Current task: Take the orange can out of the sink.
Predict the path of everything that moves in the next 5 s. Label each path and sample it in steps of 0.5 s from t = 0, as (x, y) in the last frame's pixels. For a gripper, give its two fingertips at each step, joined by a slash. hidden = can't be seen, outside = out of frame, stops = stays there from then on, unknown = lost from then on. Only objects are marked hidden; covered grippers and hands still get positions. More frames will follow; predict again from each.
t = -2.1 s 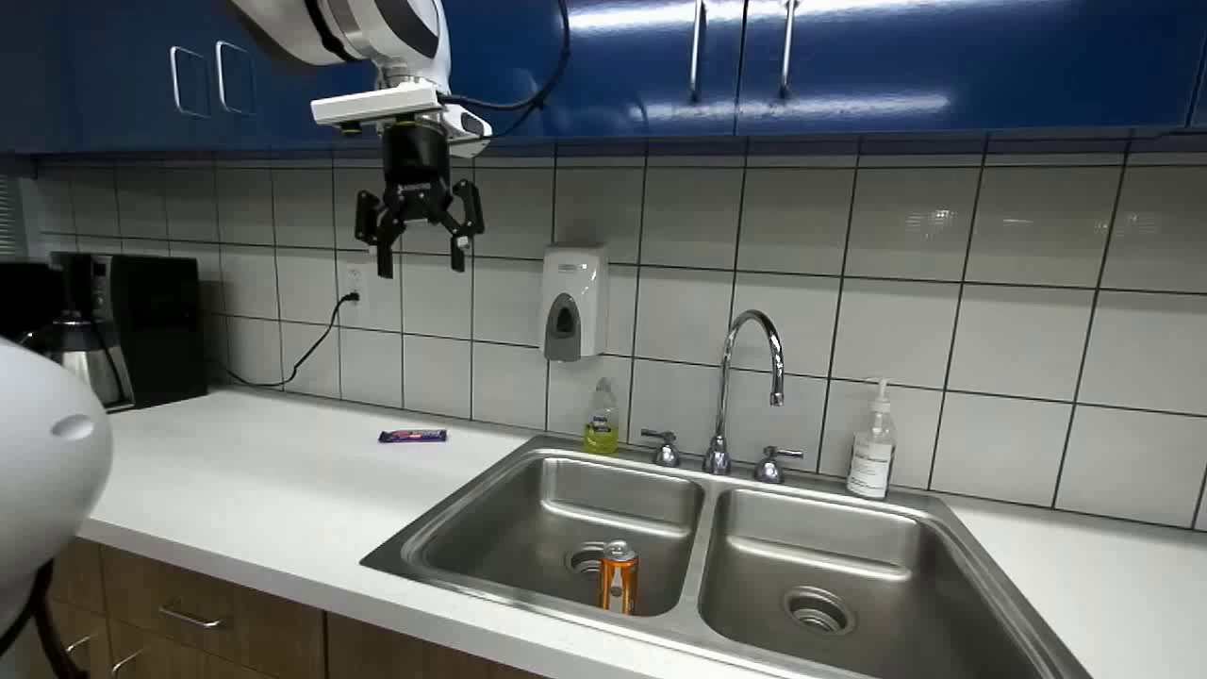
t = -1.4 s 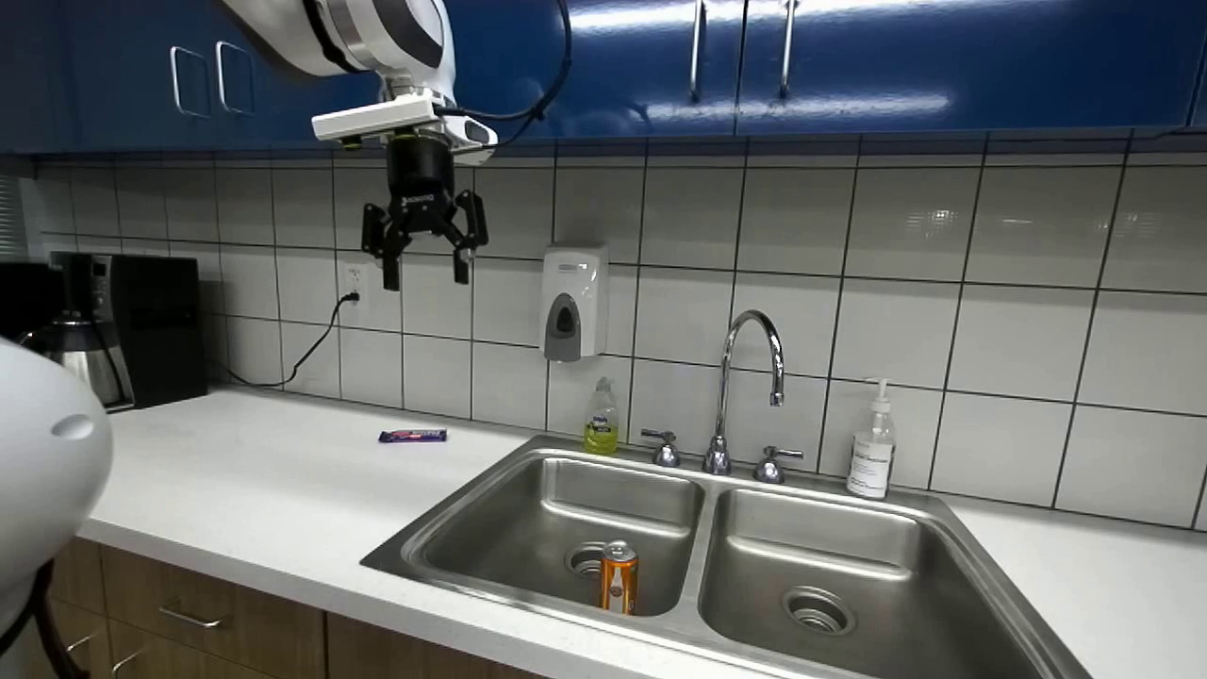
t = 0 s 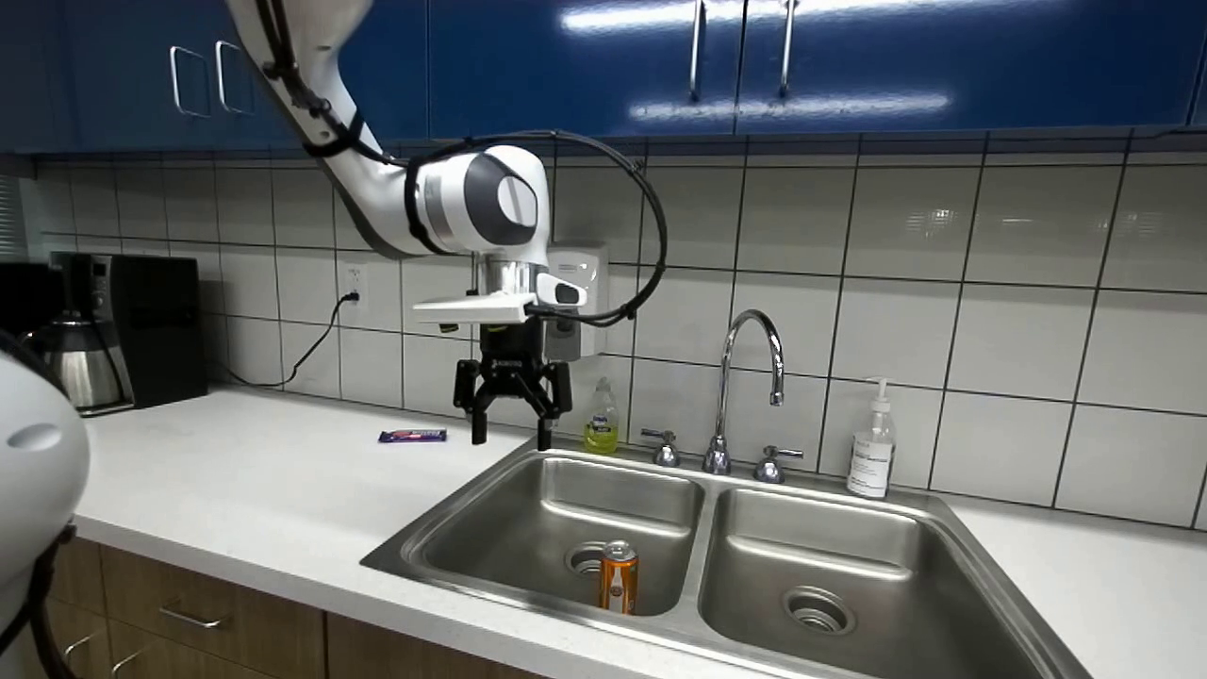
gripper: (543, 449)/(480, 444) (594, 486)/(535, 482) (639, 508)/(583, 505) (645, 538)/(590, 532) (633, 557)/(580, 547) (638, 560)/(584, 549) (643, 560)/(589, 549) (643, 559)/(590, 548) (641, 567)/(588, 556) (641, 574)/(588, 563) (634, 577)/(598, 569)

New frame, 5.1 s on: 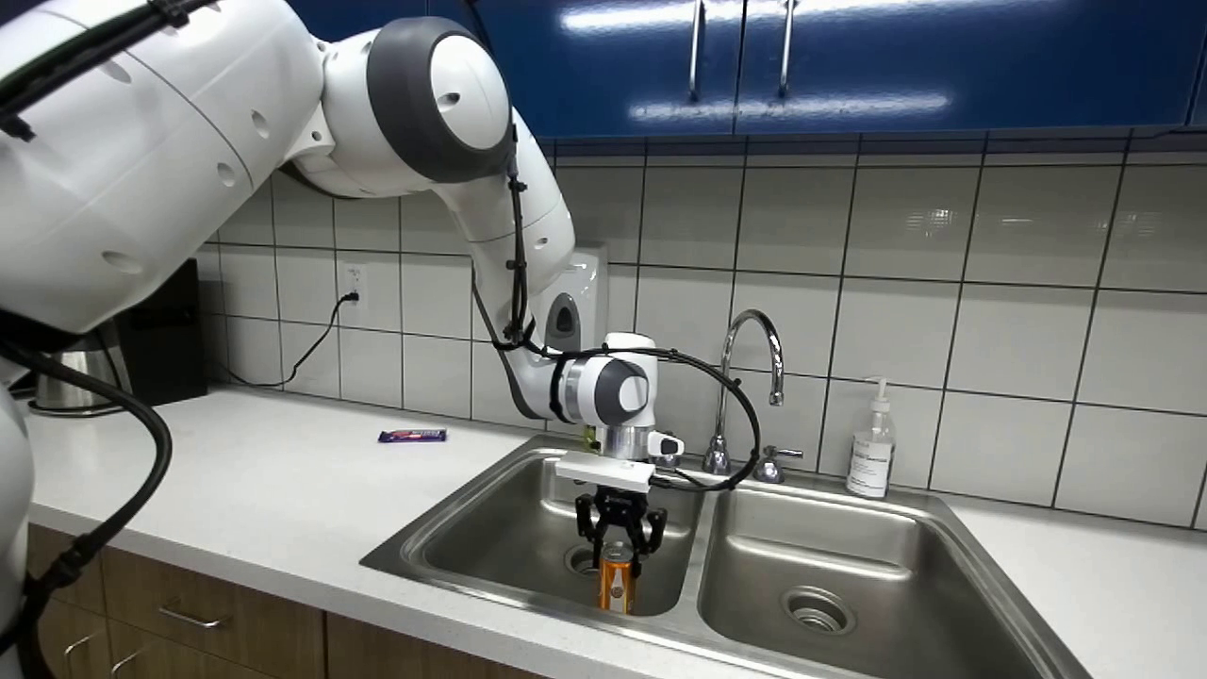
orange soda can: (617, 581) (617, 581) (587, 543) (543, 497) (491, 459) (427, 450) (394, 454) (386, 460) stops
gripper: (634, 577)/(599, 569) (634, 574)/(598, 567) (627, 523)/(592, 517) (583, 476)/(546, 471) (515, 443)/(475, 443) (445, 432)/(403, 435) (413, 435)/(371, 439) (407, 444)/(368, 449) stops

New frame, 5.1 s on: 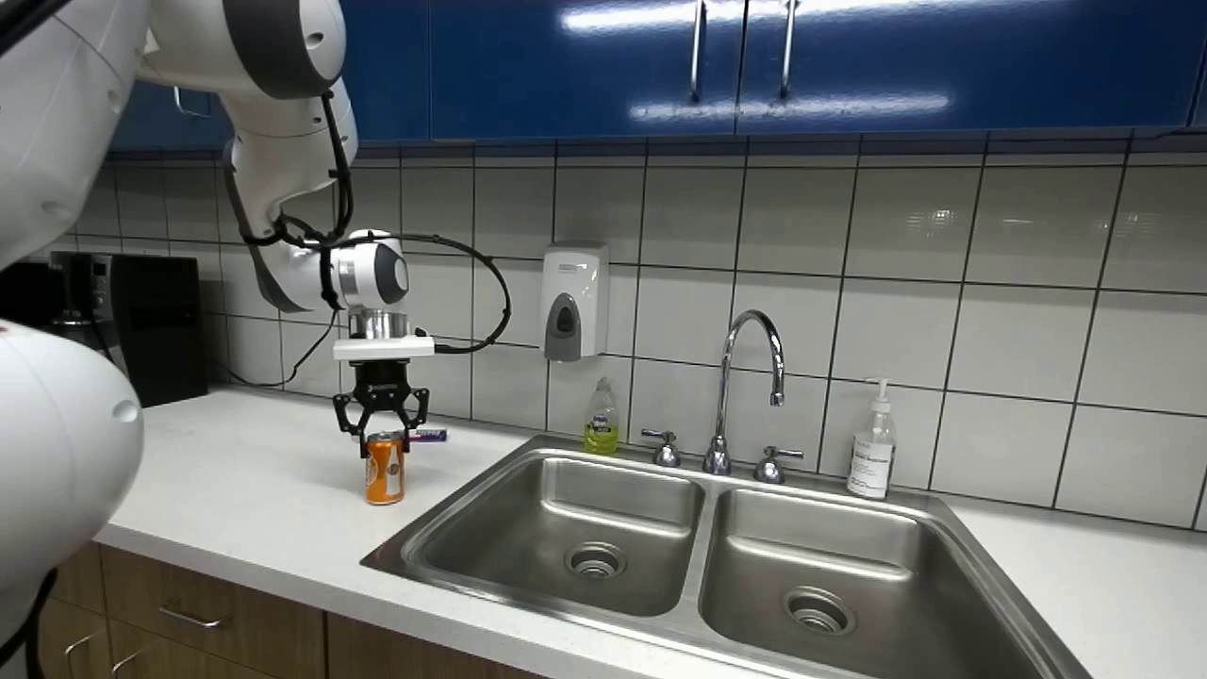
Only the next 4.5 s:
gripper: (405, 452)/(367, 457) (419, 435)/(362, 443) (433, 407)/(378, 415) (453, 398)/(397, 406) (464, 403)/(405, 410) (453, 396)/(389, 404) (443, 379)/(376, 387) (443, 355)/(378, 363) stops

